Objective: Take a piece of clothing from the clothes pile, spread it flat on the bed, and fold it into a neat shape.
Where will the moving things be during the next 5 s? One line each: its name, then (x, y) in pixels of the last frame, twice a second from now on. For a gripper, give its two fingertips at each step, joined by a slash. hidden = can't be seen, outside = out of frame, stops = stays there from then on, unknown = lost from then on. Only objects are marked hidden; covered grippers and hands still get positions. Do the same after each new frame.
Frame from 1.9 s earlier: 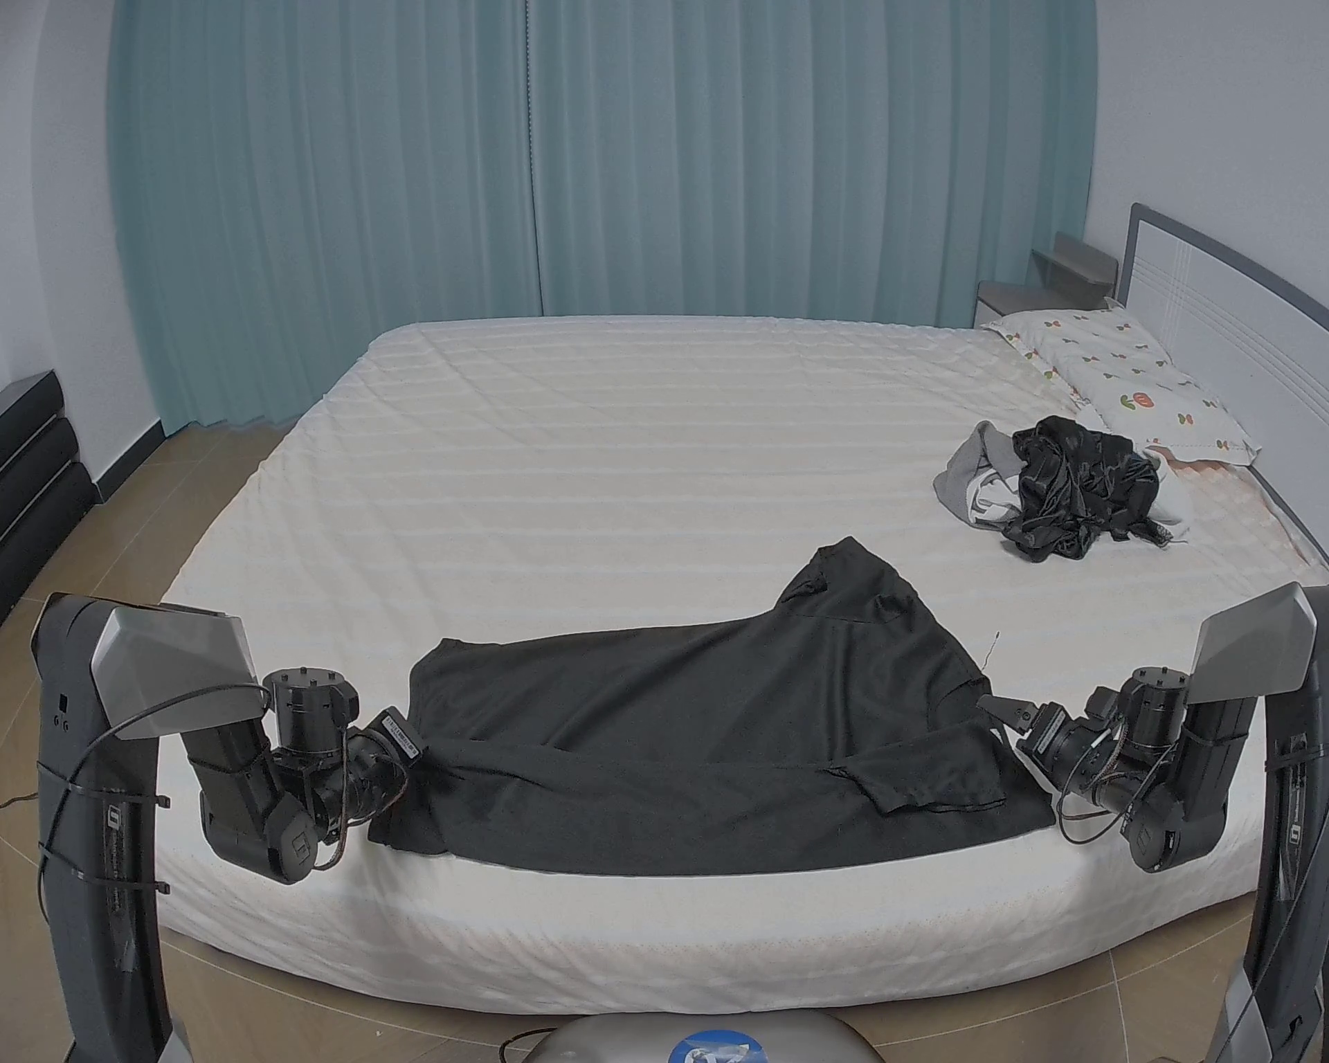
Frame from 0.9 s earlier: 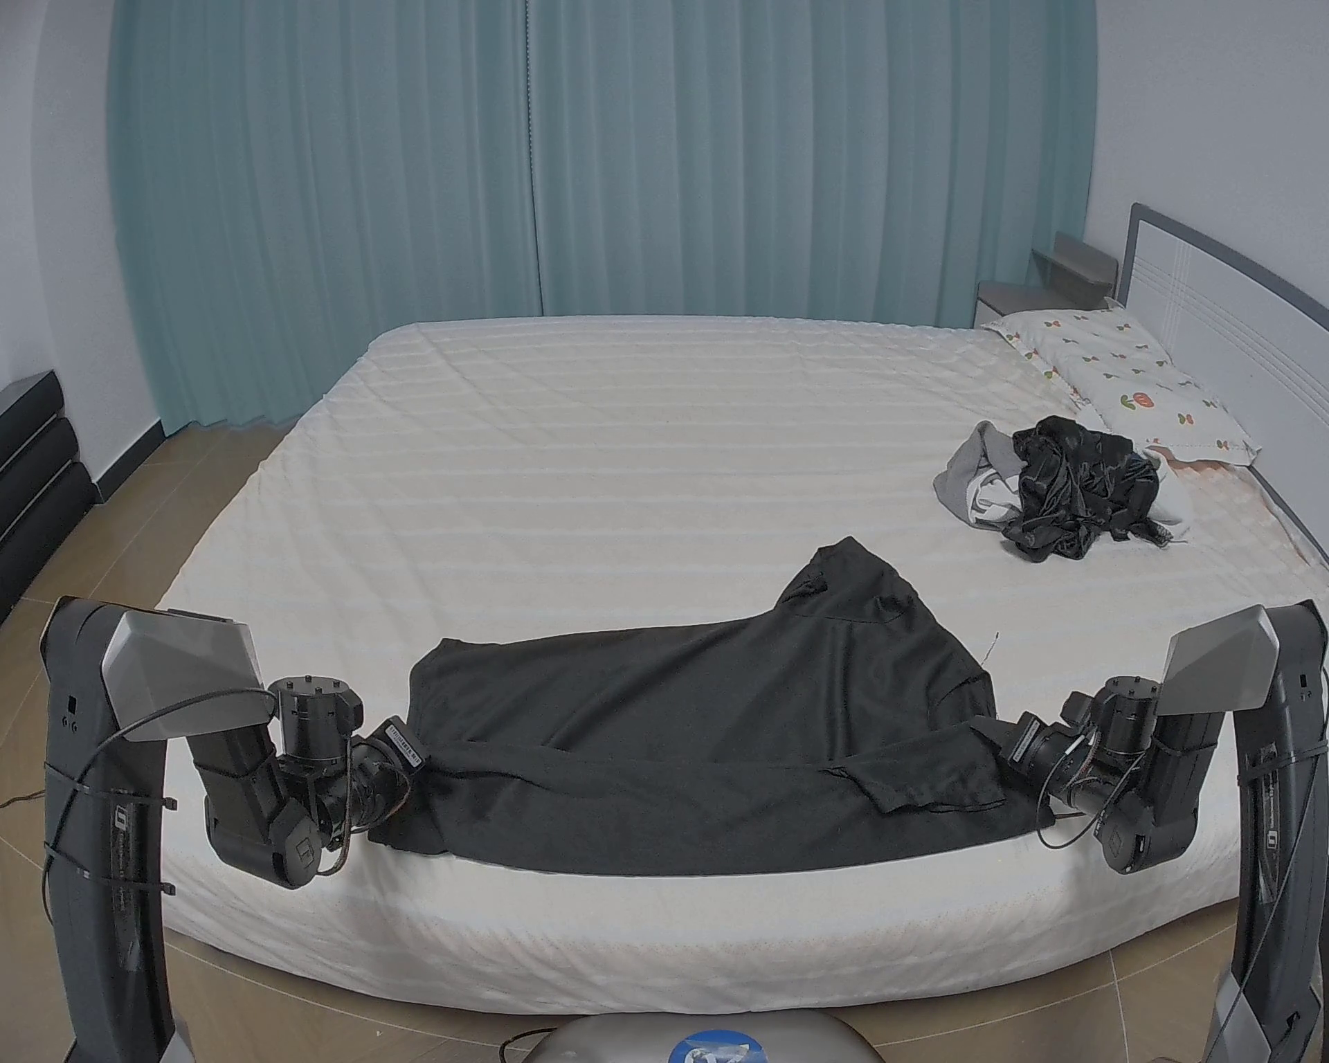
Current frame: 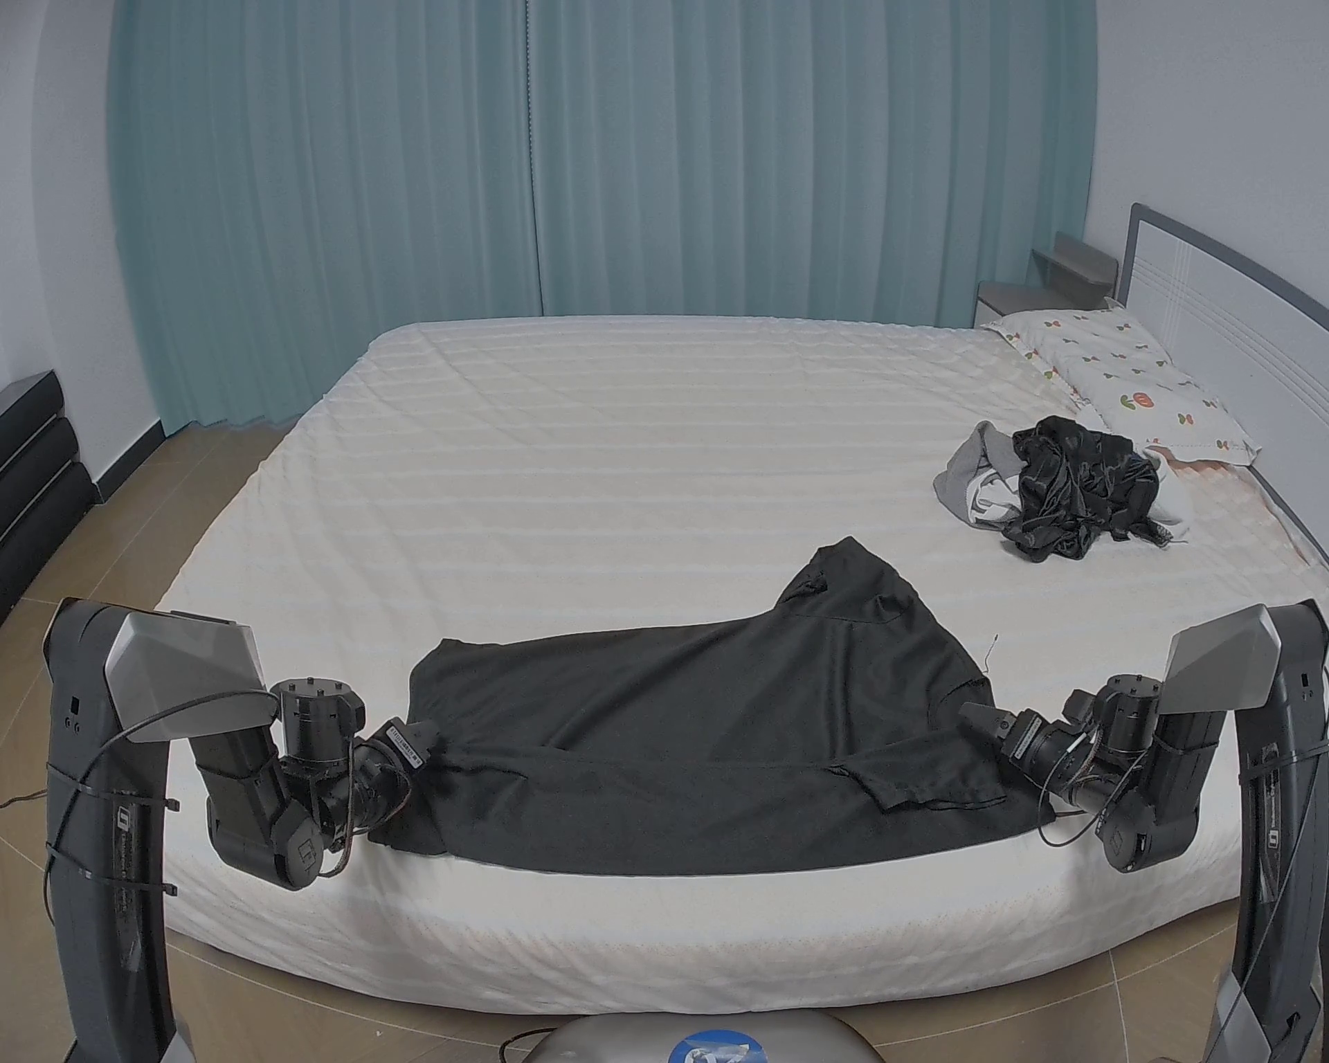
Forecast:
robot's left gripper: (390, 763)/(436, 722) (323, 735)/(366, 672) (332, 781)/(373, 712) (386, 875)/(433, 805) (398, 855)/(451, 788) (387, 829)/(390, 825) (377, 837)/(379, 833) (378, 837)/(381, 834) (378, 837)/(380, 833) (370, 835)/(373, 831) (360, 849)/(363, 845)
robot's right gripper: (972, 698)/(1012, 731) (1017, 647)/(1050, 695) (1005, 693)/(1035, 757) (993, 739)/(1023, 810) (991, 749)/(1022, 820) (987, 759)/(1018, 828) (971, 781)/(1004, 851) (954, 784)/(990, 851) (965, 800)/(973, 814) (980, 813)/(982, 817) (981, 826)/(984, 830)

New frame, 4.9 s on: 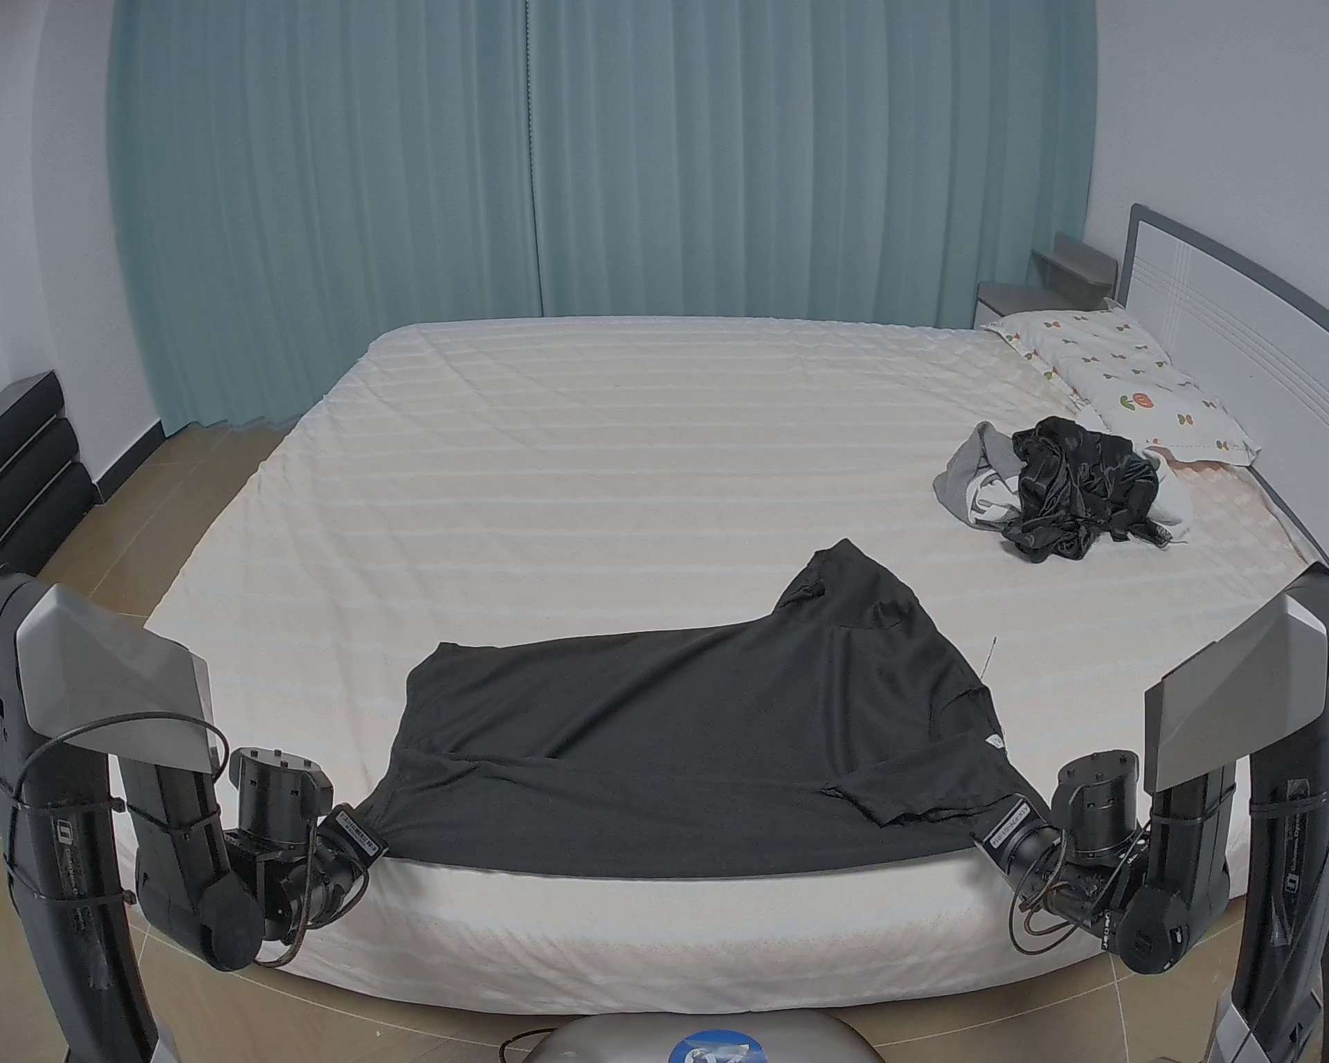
black T-shirt: (718, 743) (716, 750) (717, 752) (719, 770) (723, 804) stops
robot's left gripper: (360, 846)/(363, 842) (339, 884)/(387, 840) (317, 860)/(380, 805) (320, 833)/(377, 773) (337, 760)/(391, 697) (387, 675)/(447, 627) (405, 686)/(463, 645) (416, 704)/(475, 666) (412, 710)/(471, 671) (413, 717)/(469, 680) (416, 686)/(420, 683)
robot's right gripper: (982, 823)/(984, 827) (963, 825)/(1004, 867) (999, 772)/(1050, 825) (1019, 736)/(1064, 794) (1013, 741)/(1059, 799) (1007, 750)/(1053, 807) (989, 769)/(1038, 823) stops

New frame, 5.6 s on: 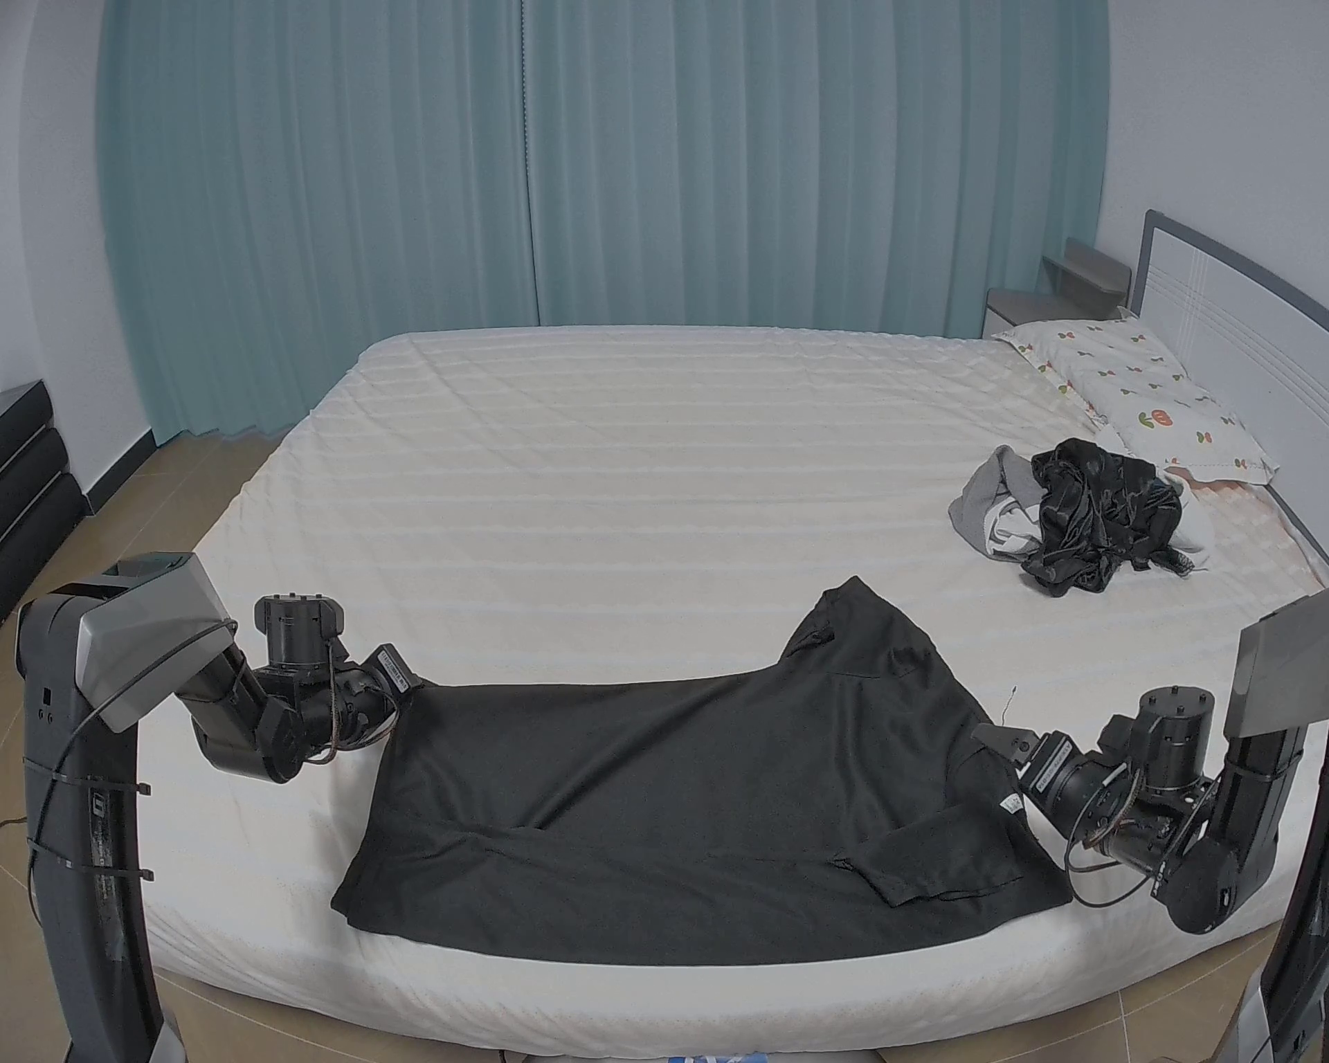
robot's left gripper: (414, 682)/(417, 679) (413, 685)/(416, 682) (412, 687)/(415, 684) (411, 688)/(414, 684) (407, 672)/(410, 669) (397, 660)/(400, 656) (387, 656)/(390, 652) (392, 666)/(395, 663) (377, 657)/(380, 655) (374, 669)/(377, 667) (366, 691)/(369, 690)
robot's right gripper: (983, 717)/(1030, 768) (956, 640)/(1012, 681) (906, 597)/(968, 623) (895, 615)/(934, 630) (939, 607)/(942, 609) (957, 590)/(960, 592) (956, 598)/(959, 600) (962, 622)/(964, 624) (961, 619)/(963, 620) (971, 626)/(973, 628) (983, 656)/(986, 658)

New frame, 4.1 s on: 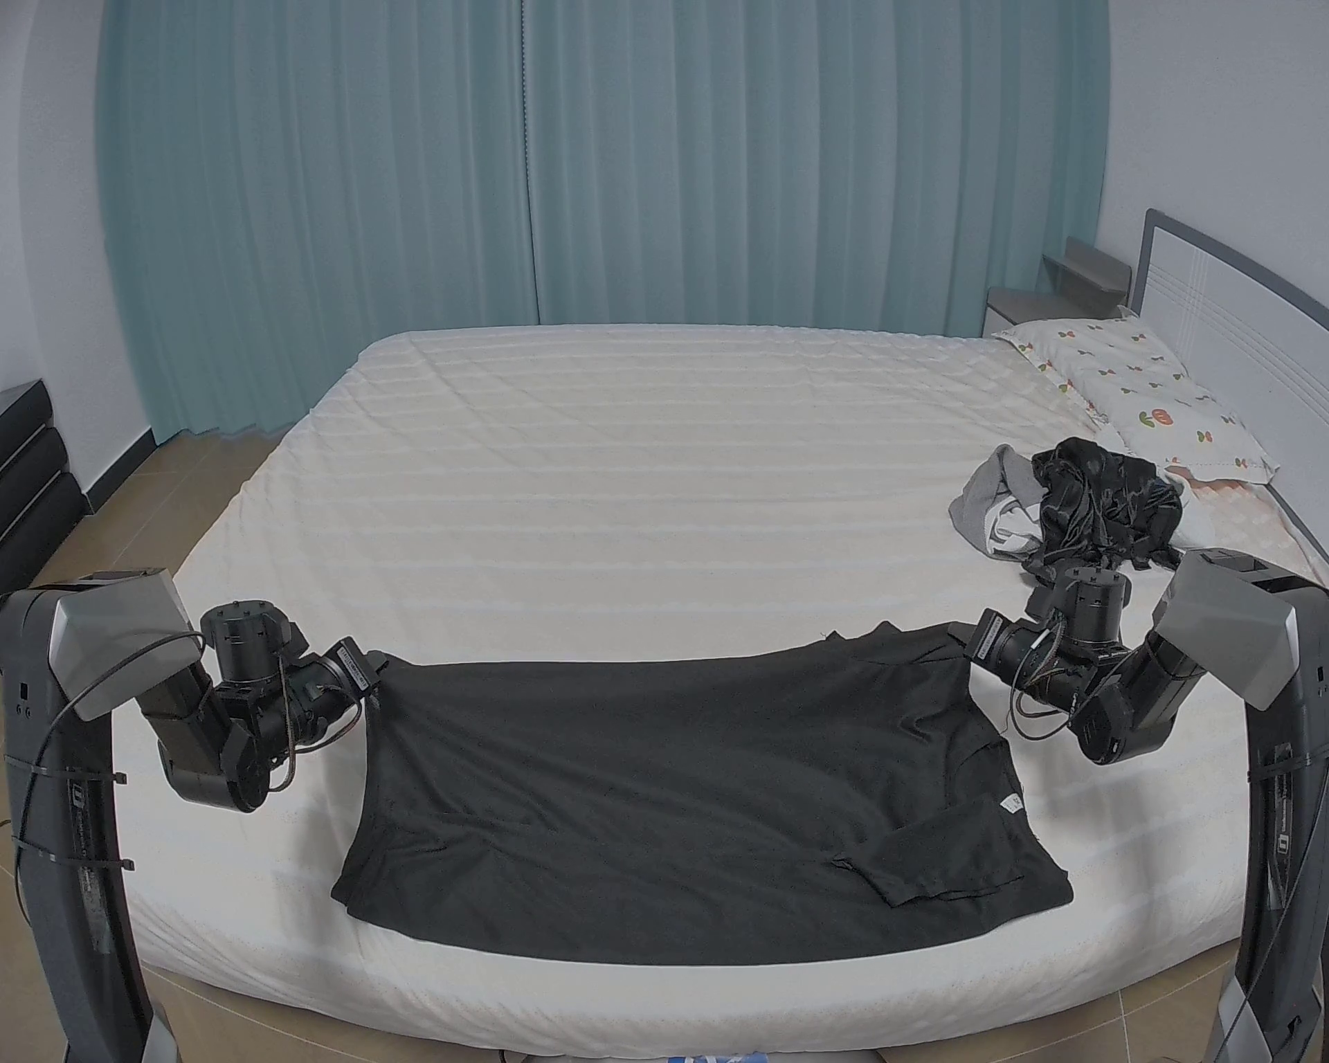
black T-shirt: (706, 795) (706, 809) (706, 822) (708, 835) stops
robot's left gripper: (377, 659)/(380, 656) (371, 671)/(375, 669) (365, 698)/(369, 697) (360, 756)/(364, 756) (366, 806)/(371, 806) (366, 810)/(373, 810) (308, 799)/(381, 799) (312, 746)/(372, 712) (359, 750)/(420, 698) (374, 747)/(434, 695) (392, 731)/(397, 726)
robot's right gripper: (960, 621)/(962, 623) (972, 632)/(975, 634) (988, 665)/(990, 666) (1001, 731)/(1004, 732) (998, 779)/(1001, 780) (974, 777)/(1020, 787) (981, 741)/(1031, 764) (976, 684)/(1015, 729) (977, 683)/(1009, 735) (976, 692)/(1008, 745) (975, 693)/(1009, 743)

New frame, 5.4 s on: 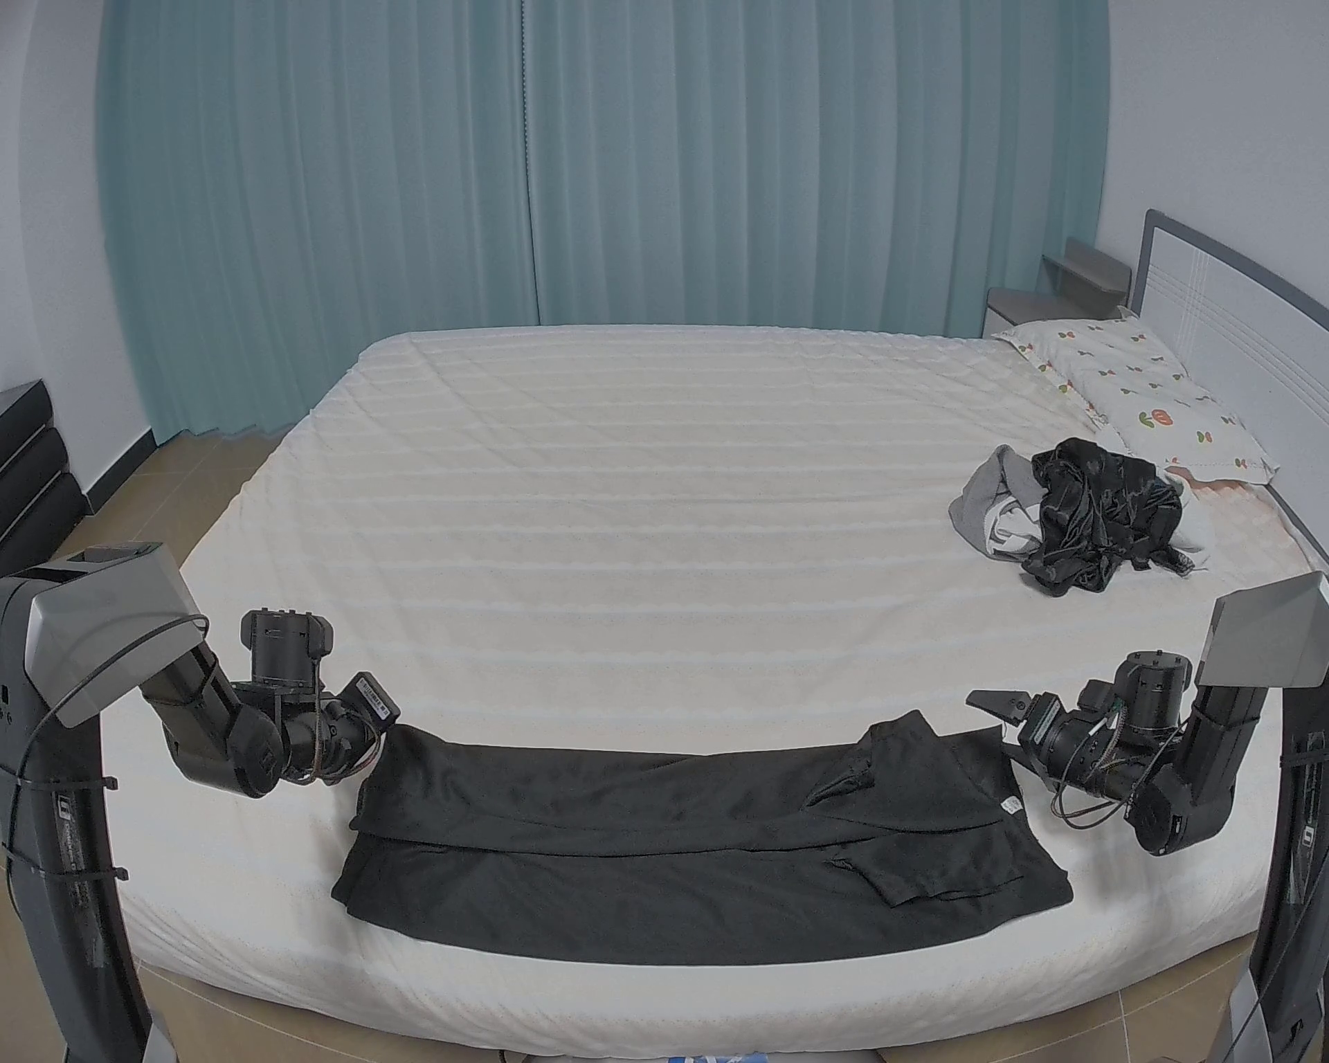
robot's left gripper: (387, 722)/(390, 719) (382, 724)/(385, 721) (383, 724)/(386, 721) (382, 724)/(385, 721) (375, 723)/(378, 719) (376, 719)/(378, 716) (375, 712)/(377, 708) (372, 695)/(374, 691) (377, 700)/(380, 696) (357, 735)/(403, 673) (354, 739)/(399, 676)
robot's right gripper: (974, 690)/(1007, 739) (968, 686)/(1002, 734) (975, 688)/(1008, 735) (983, 711)/(989, 720) (1001, 698)/(1003, 701) (1001, 697)/(1002, 699) (999, 701)/(1001, 704) (999, 703)/(1001, 705) (999, 704)/(1001, 707) (997, 665)/(1028, 712) (923, 685)/(965, 729)

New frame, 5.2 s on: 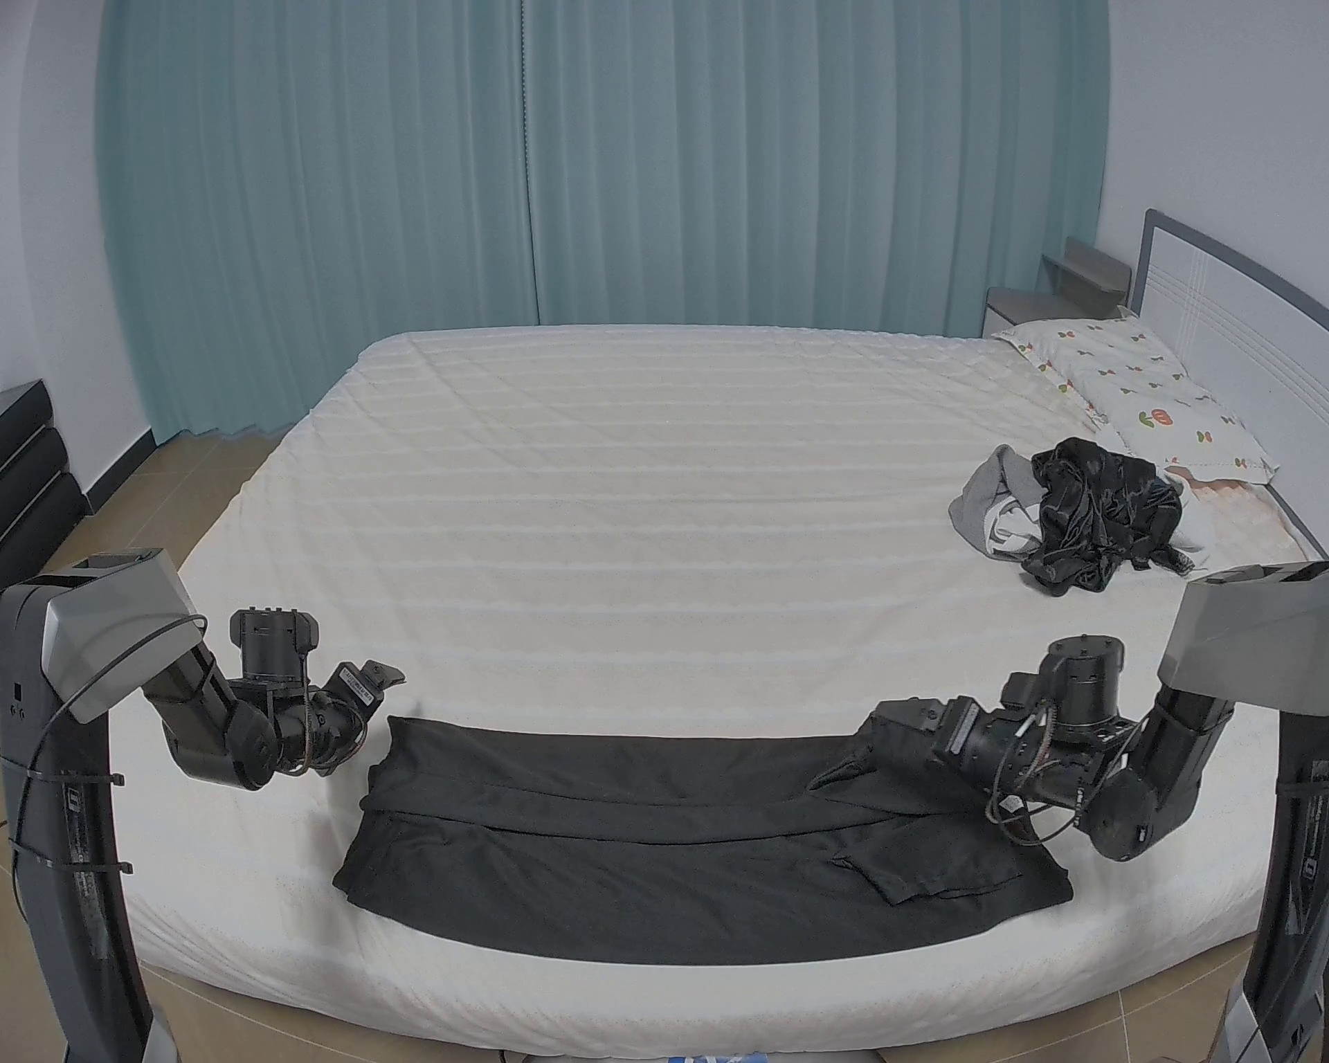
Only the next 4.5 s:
robot's right gripper: (862, 703)/(914, 745) (805, 727)/(863, 762) (803, 723)/(863, 755) (789, 687)/(854, 713) (793, 687)/(858, 712) (800, 704)/(866, 728) (777, 704)/(843, 726) (760, 709)/(827, 731) (849, 669)/(910, 699) (908, 703)/(966, 728)

